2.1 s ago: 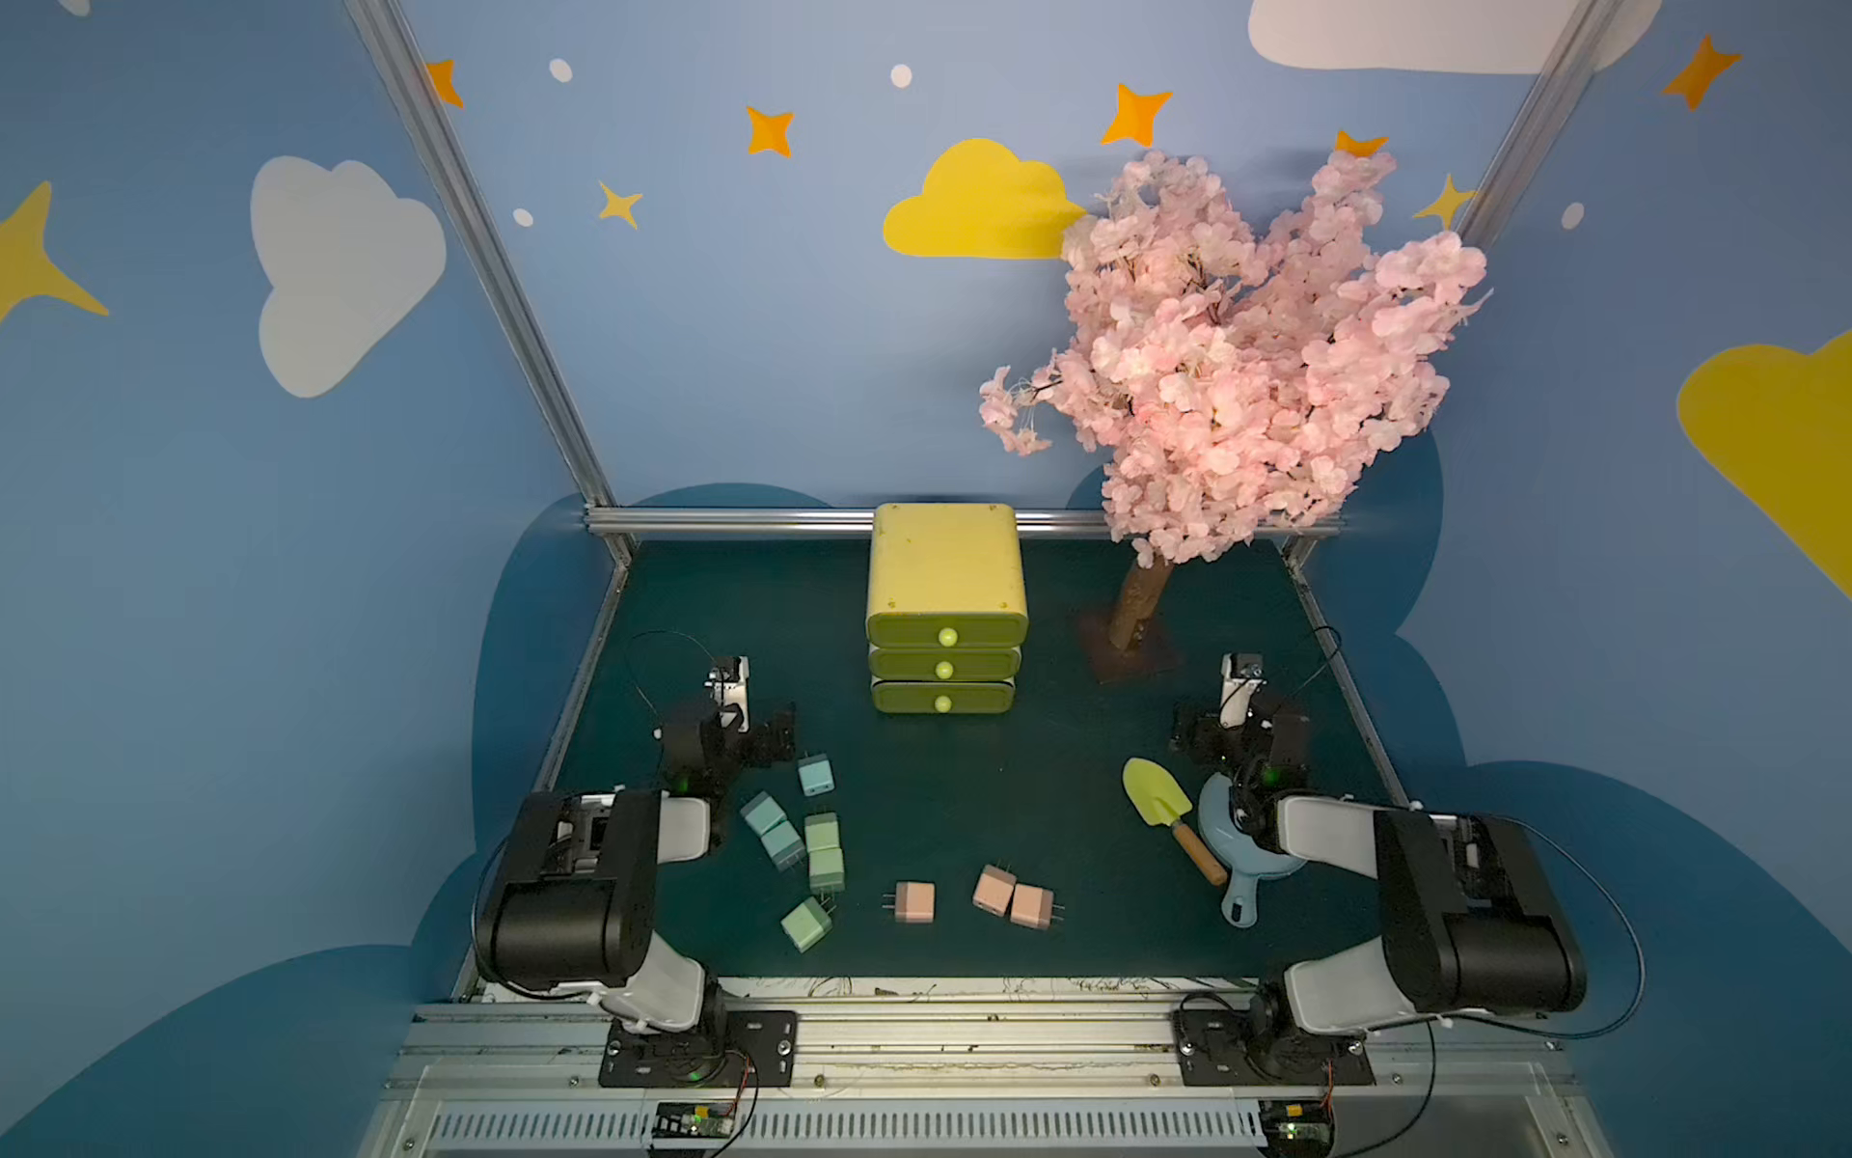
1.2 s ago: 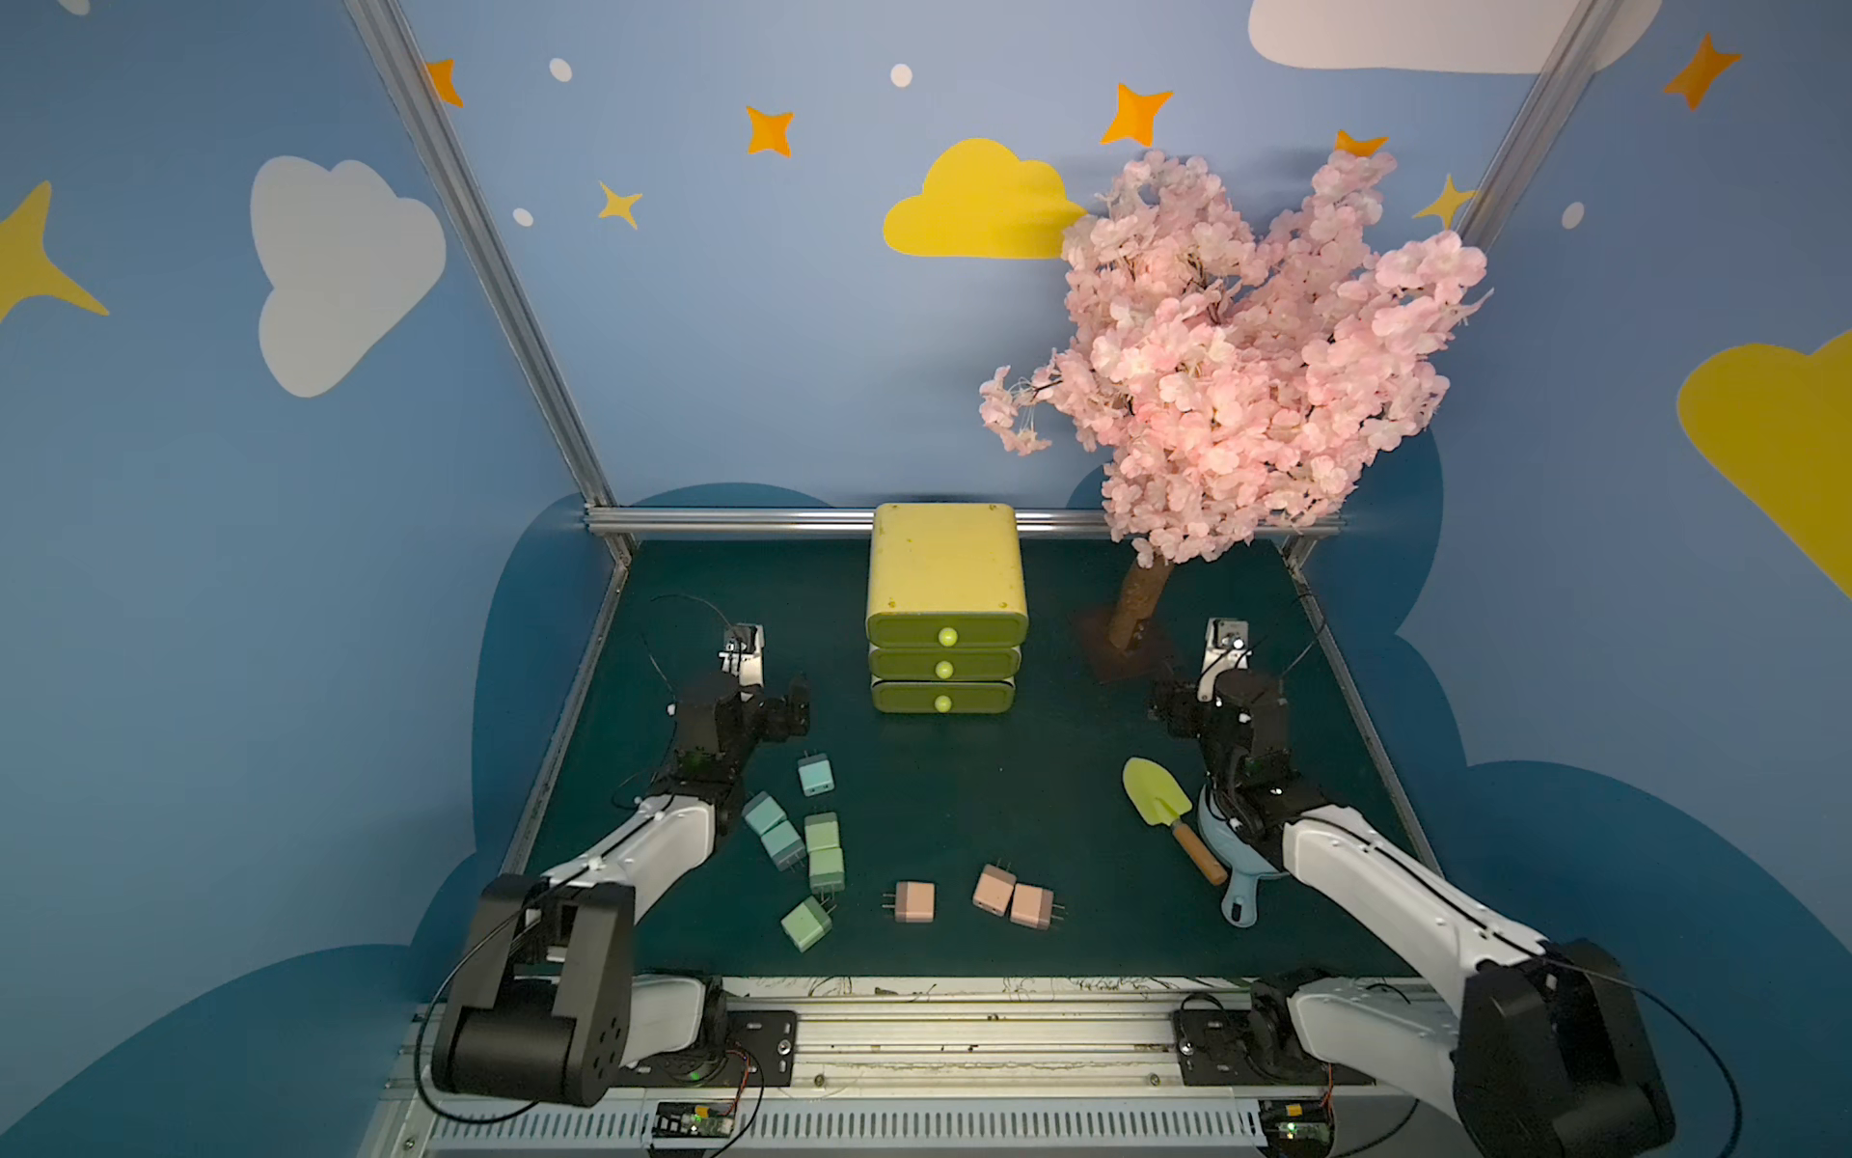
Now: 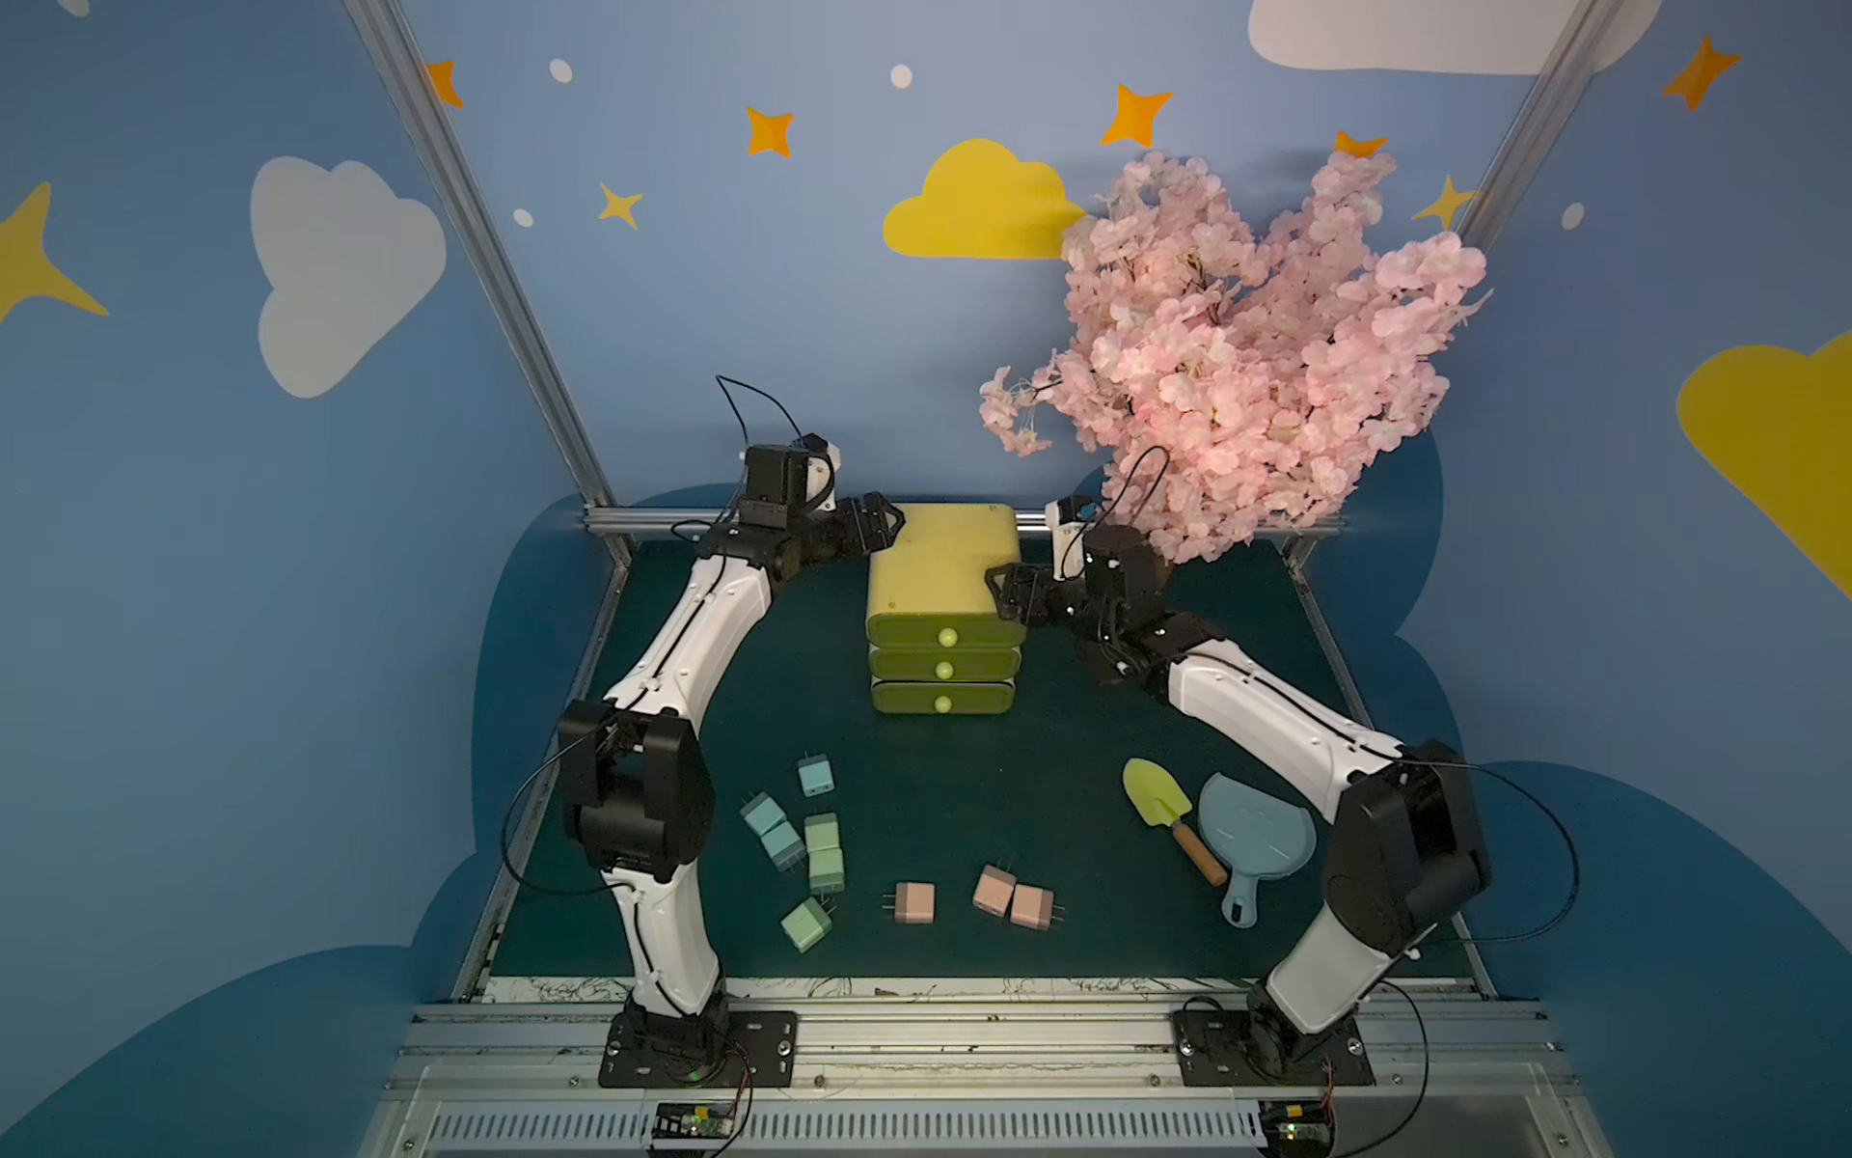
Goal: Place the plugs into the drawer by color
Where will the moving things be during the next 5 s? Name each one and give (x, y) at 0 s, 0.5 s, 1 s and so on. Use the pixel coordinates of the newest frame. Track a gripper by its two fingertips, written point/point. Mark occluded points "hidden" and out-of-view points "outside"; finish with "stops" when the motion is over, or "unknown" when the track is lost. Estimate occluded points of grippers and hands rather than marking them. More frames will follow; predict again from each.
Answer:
yellow-green drawer cabinet: (943, 605) (935, 602) (897, 593) stops
green drawer with knob: (946, 585) (937, 585) (900, 573) (888, 570) (888, 570) (888, 570) (888, 570) (888, 570) (888, 570) (903, 596) (917, 617)
left gripper: (897, 536)/(891, 507) (903, 565)/(894, 544) (868, 570)/(859, 550) stops
right gripper: (995, 605)/(987, 573) (969, 570)/(964, 550) (924, 542)/(916, 522) (921, 558)/(911, 536) (934, 617)/(923, 588) (925, 641)/(930, 611) (916, 633)/(930, 613) (912, 625)/(932, 617) (915, 628)/(929, 620) (935, 662)/(949, 653) (949, 681)/(963, 672)

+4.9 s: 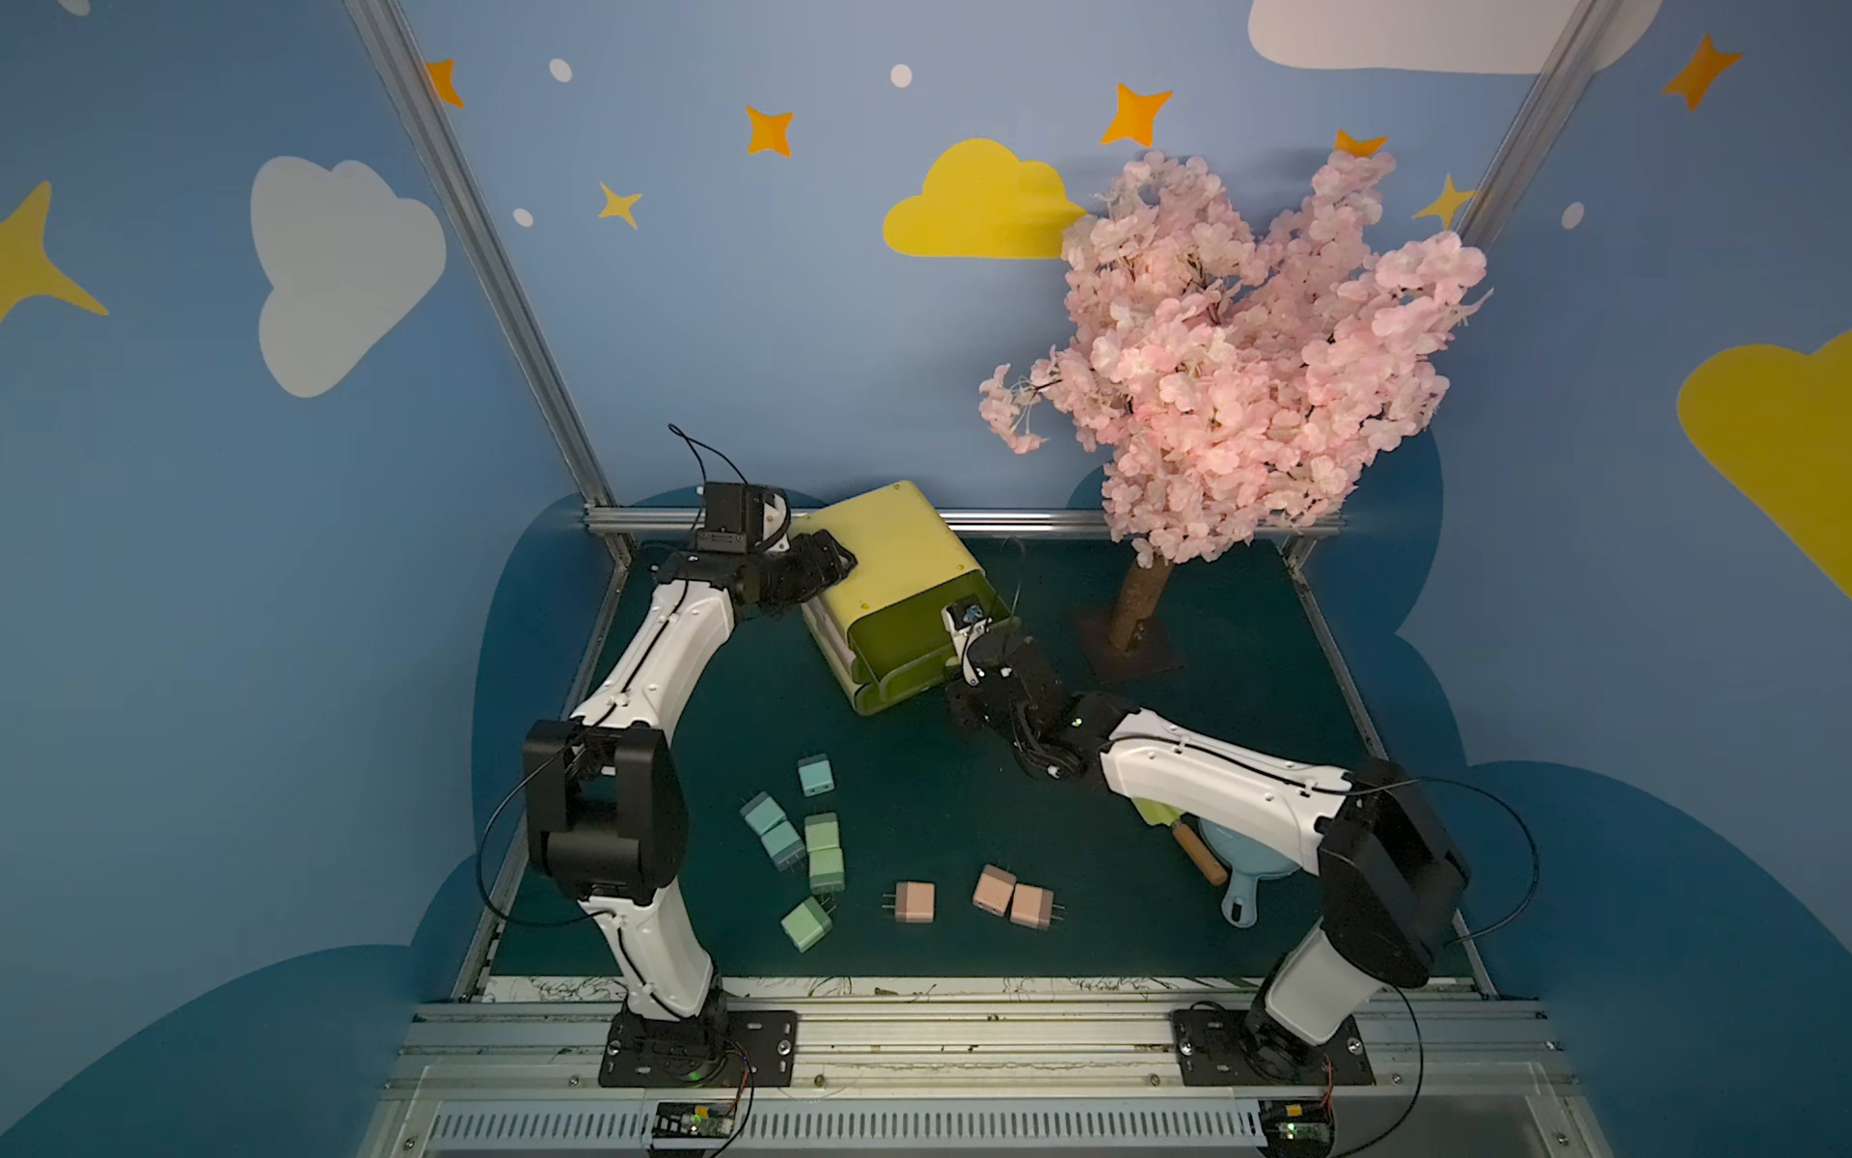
right gripper: (949, 680)/(961, 672) (946, 686)/(969, 675) (985, 626)/(974, 592) (970, 610)/(961, 582) (954, 583)/(946, 563) (950, 570)/(941, 550) (896, 653)/(887, 626) (829, 760)/(821, 724) (807, 791)/(796, 749) stops

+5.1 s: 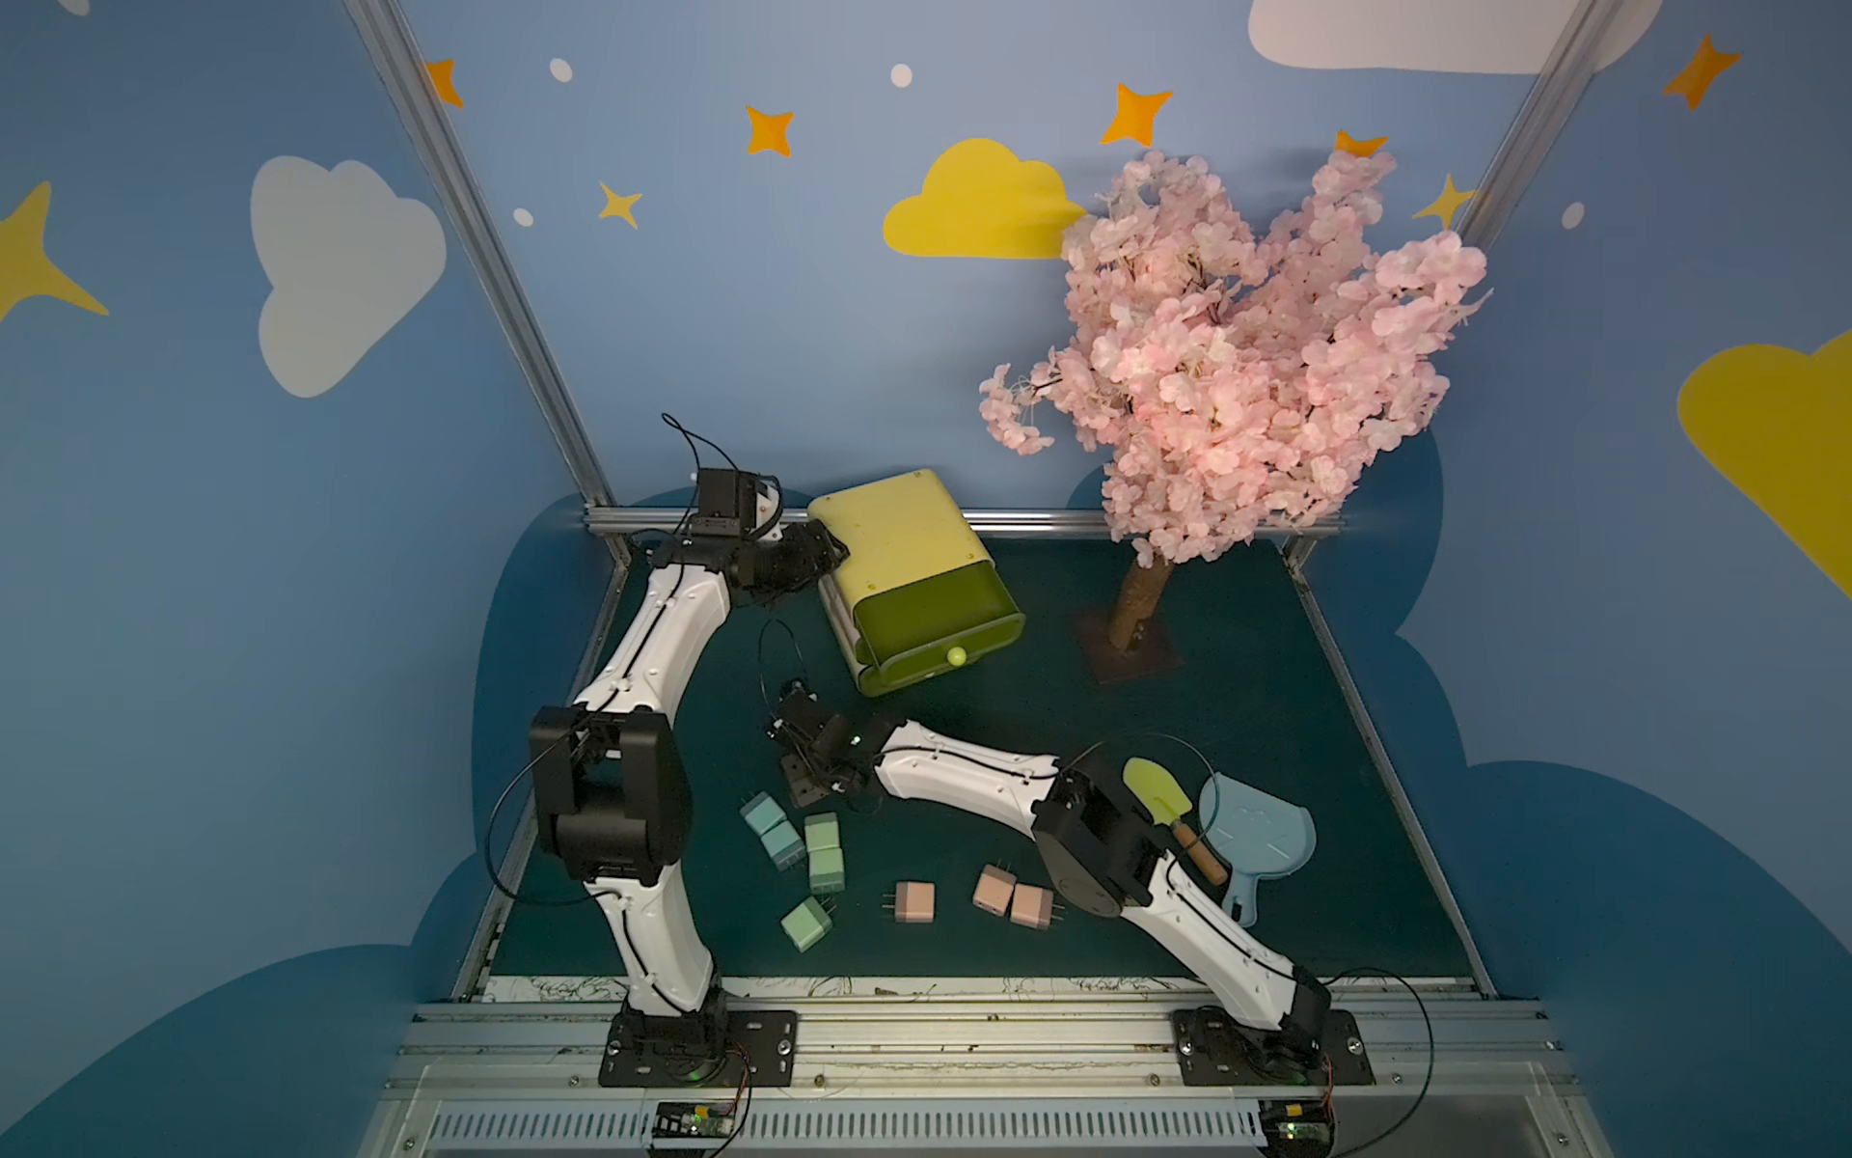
right gripper: (805, 799)/(799, 761) (818, 765)/(811, 733) (851, 686)/(842, 654) (881, 626)/(872, 598) (875, 643)/(866, 614) (877, 647)/(868, 616) (877, 653)/(866, 612) (872, 661)/(858, 618) (793, 779)/(767, 747) (764, 825)/(738, 793) (767, 842)/(738, 811)

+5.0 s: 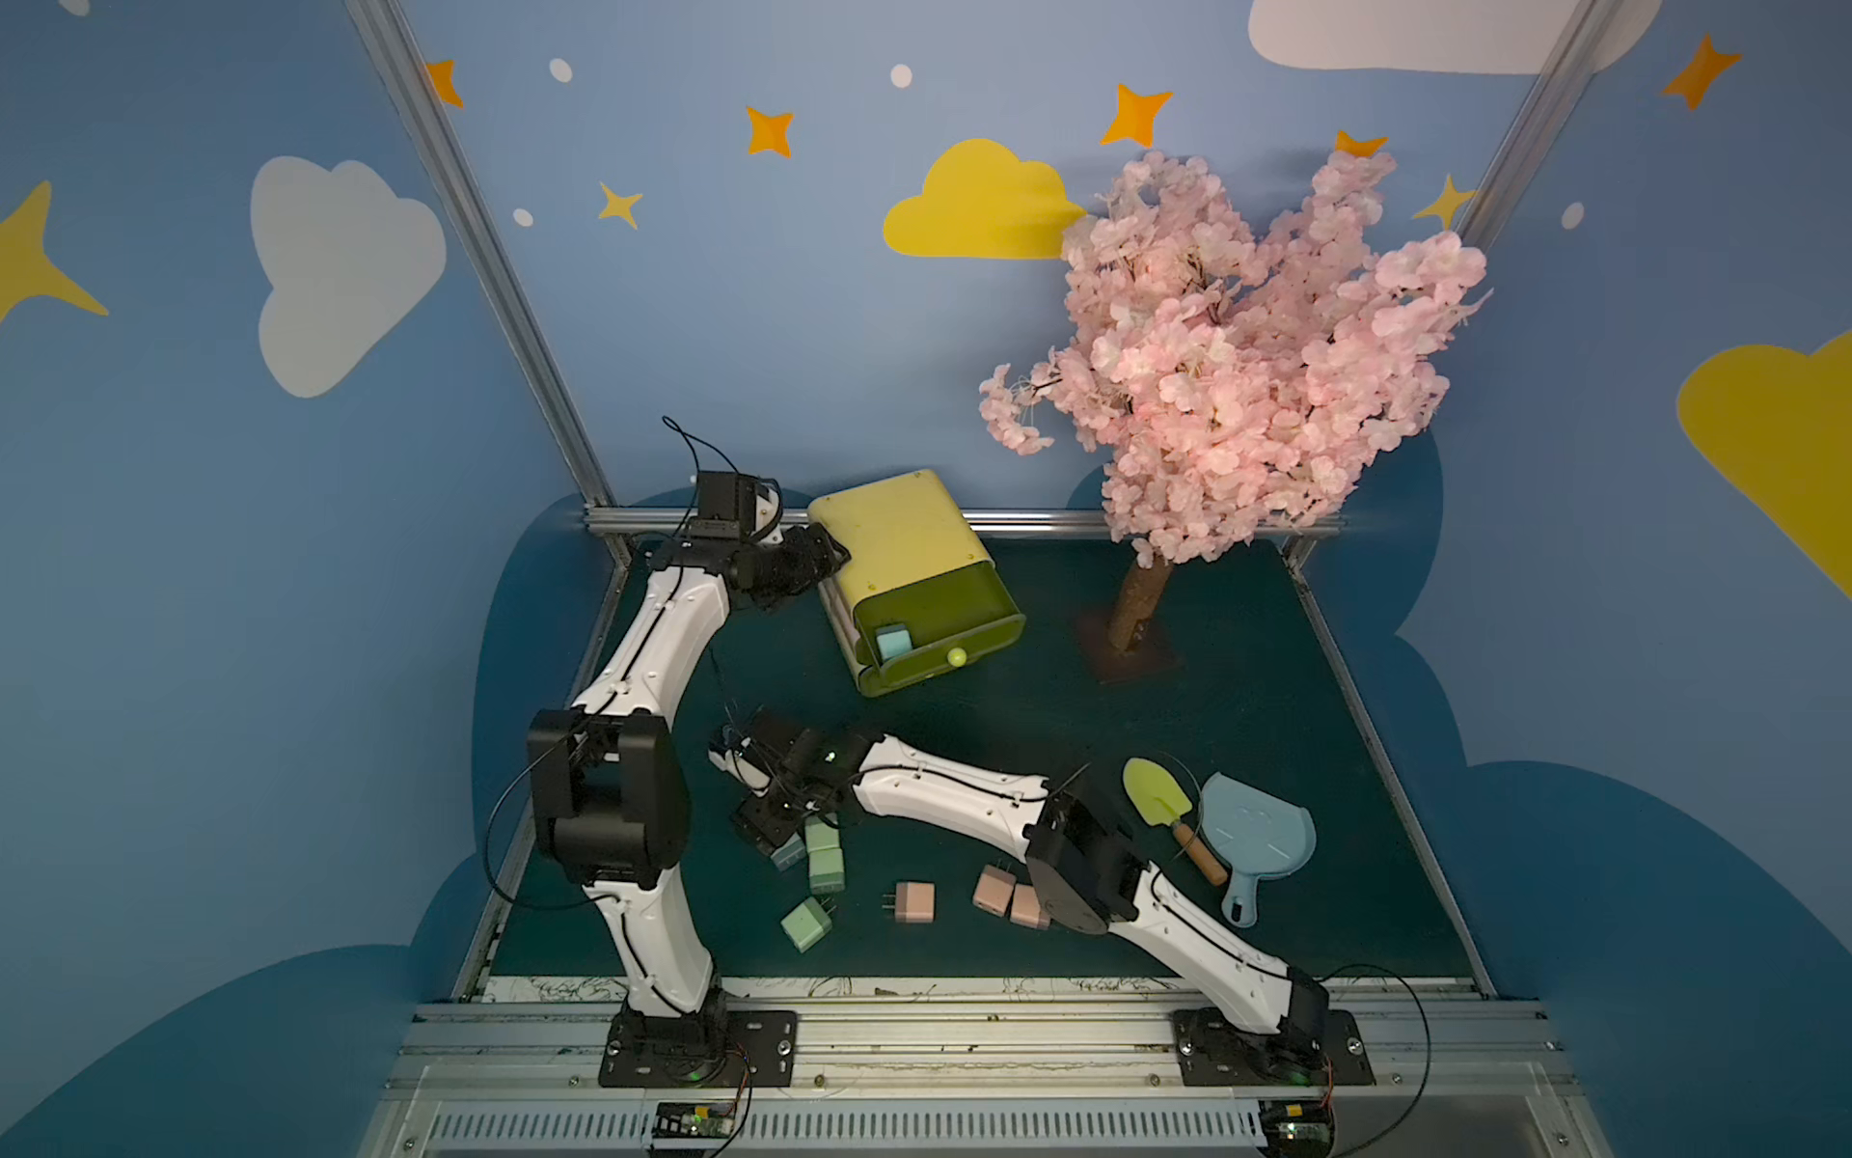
blue plug: hidden hidden hidden (793, 686) hidden hidden hidden hidden (932, 628) hidden hidden
right gripper: (767, 842)/(738, 811) (767, 836)/(744, 808) (783, 777)/(763, 749) (840, 683)/(822, 654) (935, 611)/(923, 582) (927, 630)/(915, 601) (929, 635)/(917, 605) (928, 639)/(913, 603) (921, 646)/(902, 606) (893, 689)/(870, 654) (842, 773)/(816, 738)

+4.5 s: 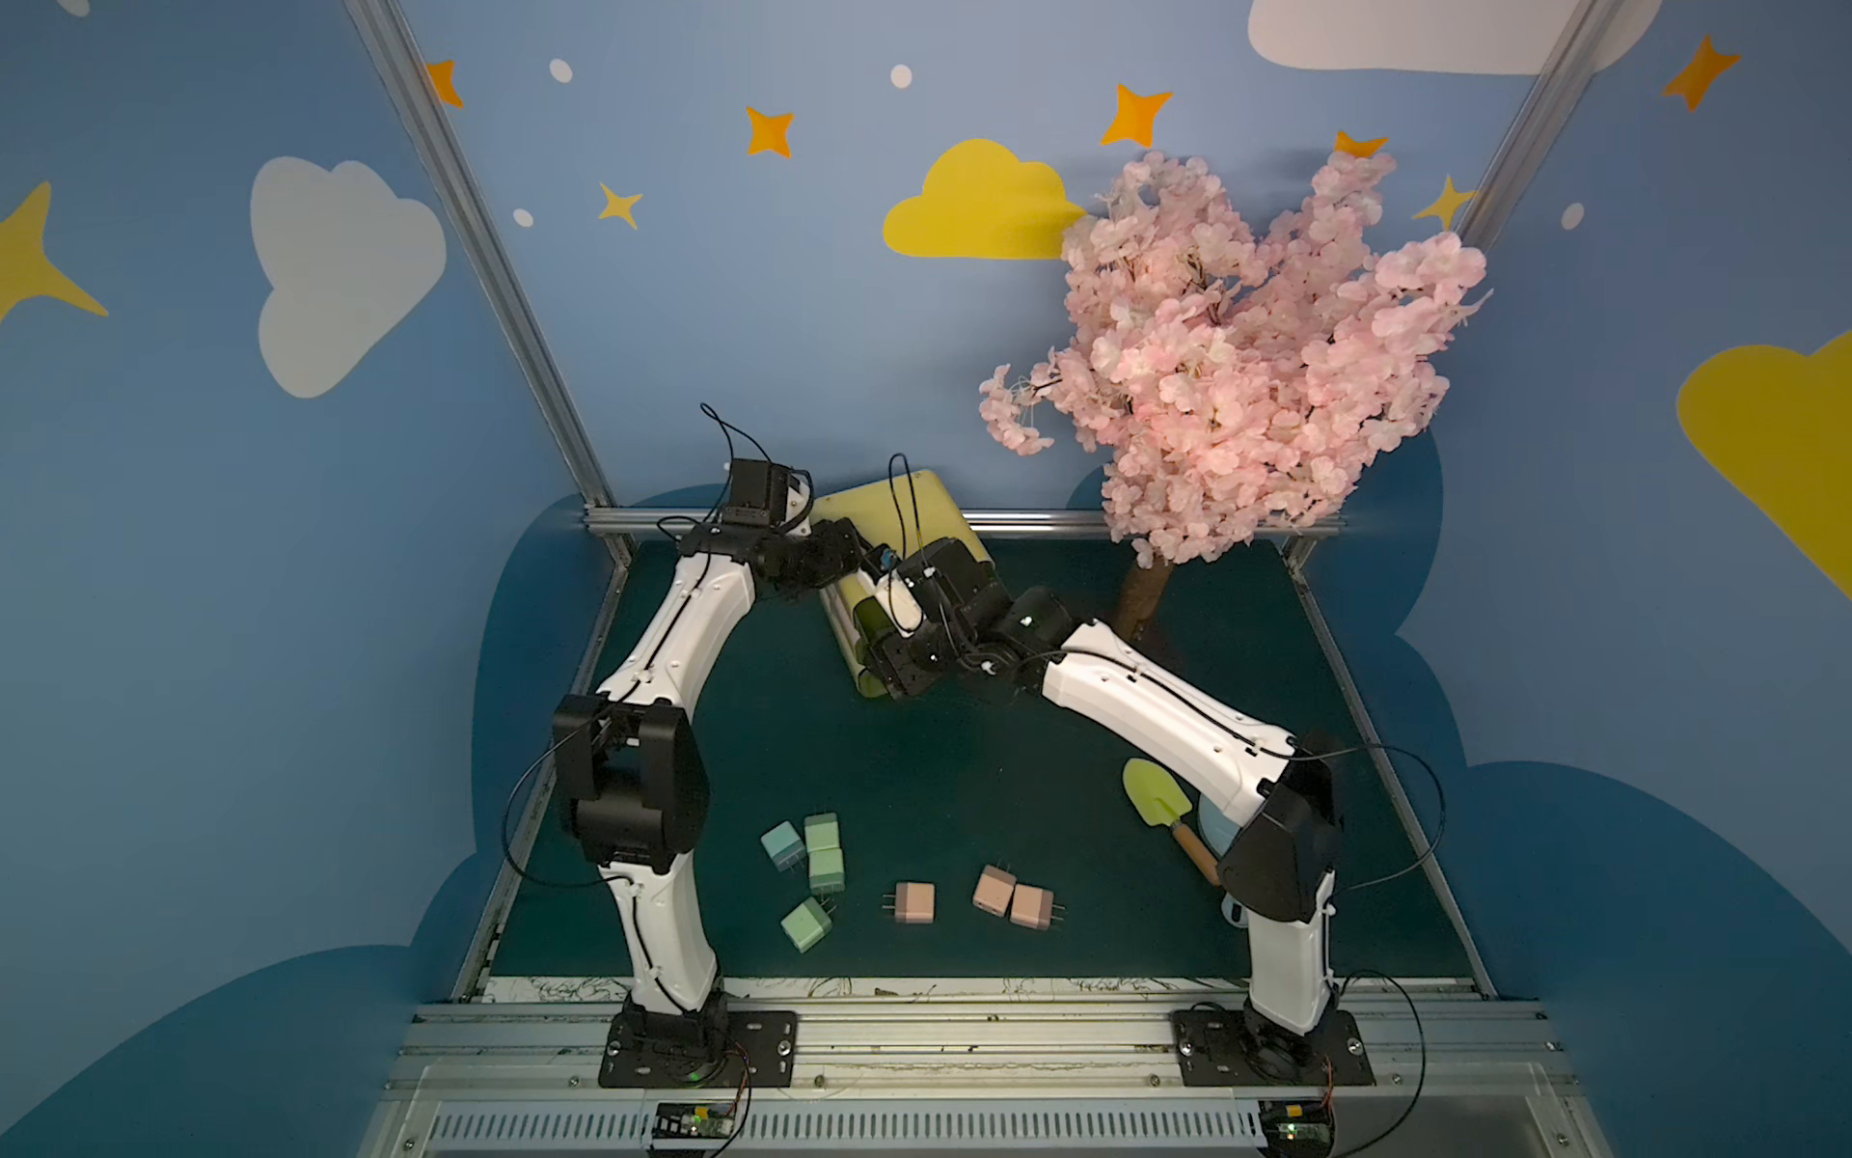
right gripper: (891, 692)/(868, 657) (839, 779)/(812, 744) (799, 842)/(770, 809) (787, 861)/(758, 827) (783, 868)/(756, 835) (781, 866)/(759, 837) (798, 843)/(778, 814) (861, 757)/(843, 728) (924, 671)/(909, 642) (960, 625)/(945, 596) (967, 624)/(951, 593)

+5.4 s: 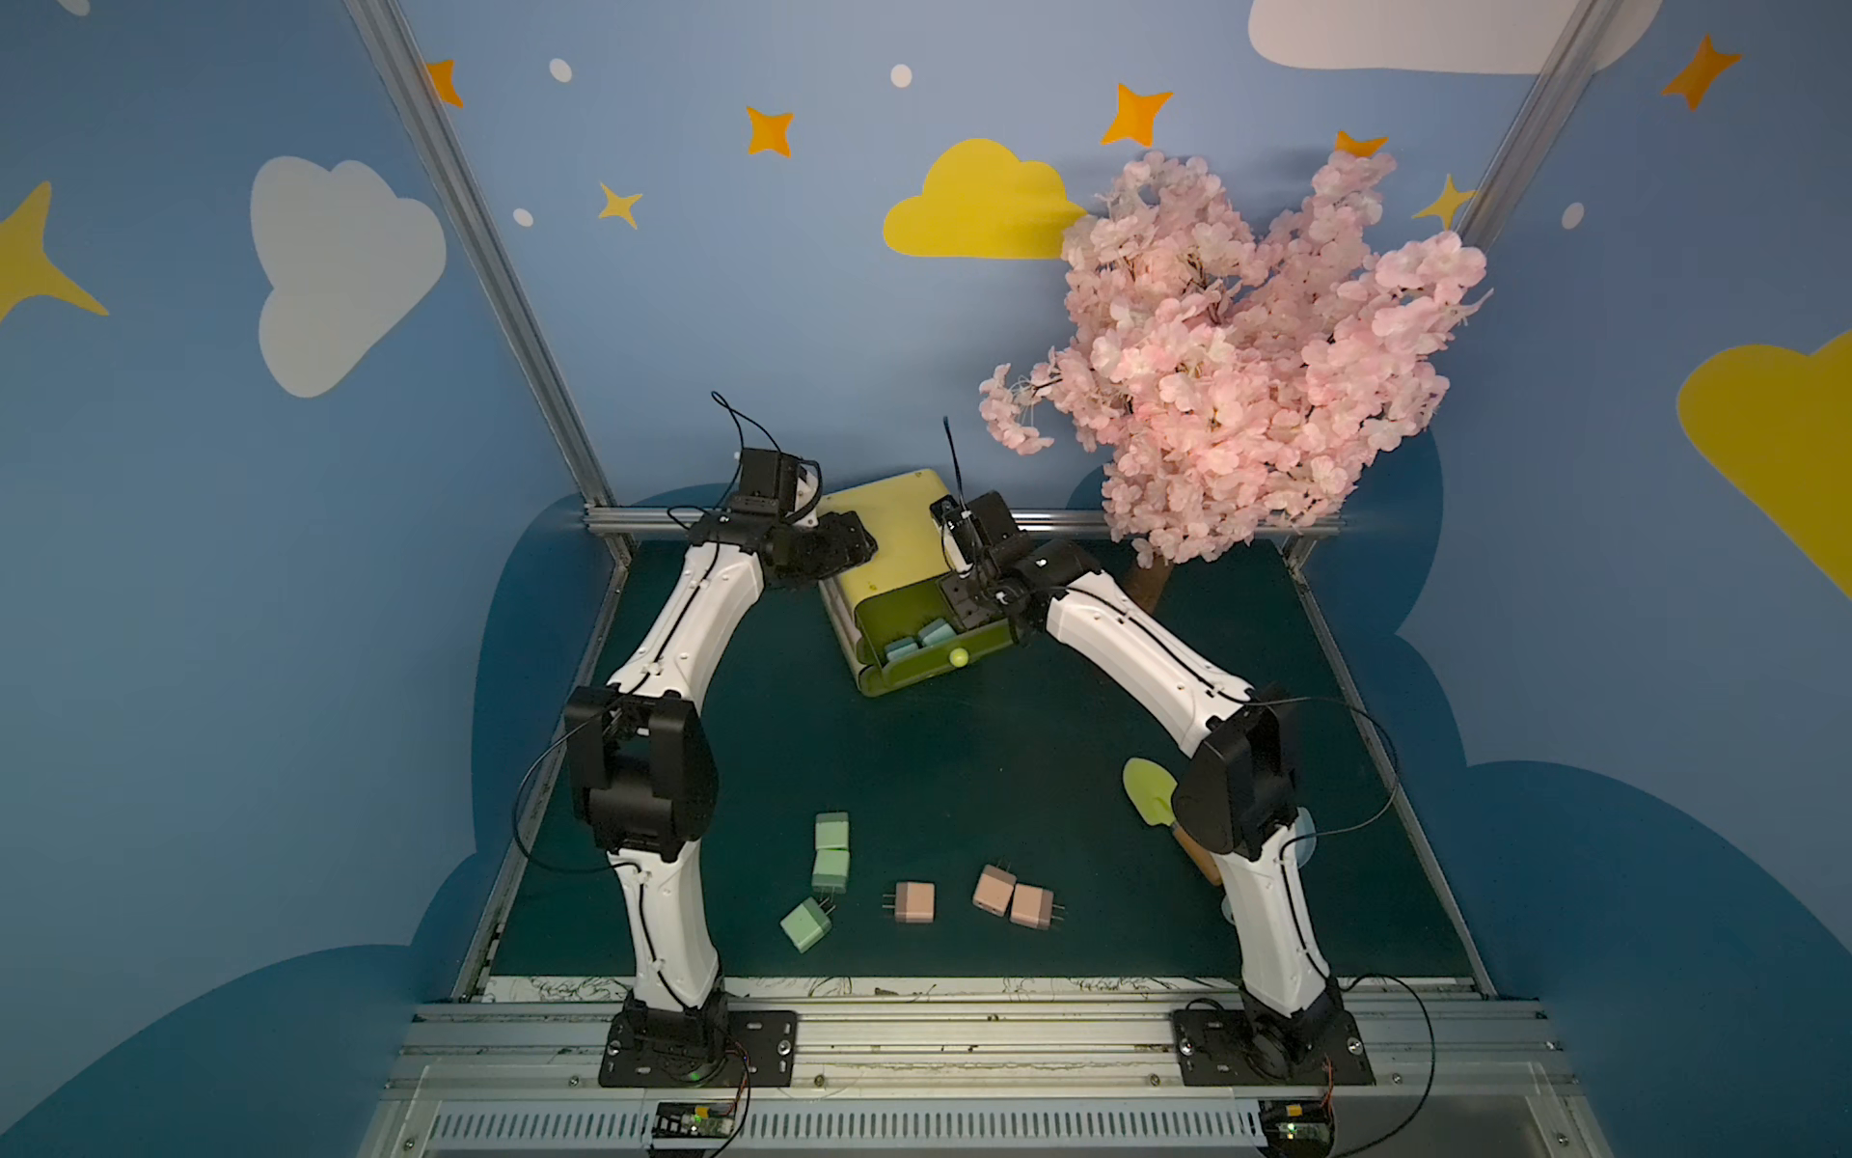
green drawer with knob: (929, 608) (929, 608) (929, 608) (928, 606) (924, 601) (917, 585) (909, 568) stops
right gripper: (967, 628)/(949, 591) (978, 653)/(967, 618) (986, 744)/(988, 714) (969, 723)/(978, 703) (951, 696)/(962, 683) (930, 660)/(944, 649) (915, 633)/(929, 624) (906, 617)/(921, 609) (905, 620)/(920, 610) (923, 640)/(932, 626) (943, 657)/(946, 640)

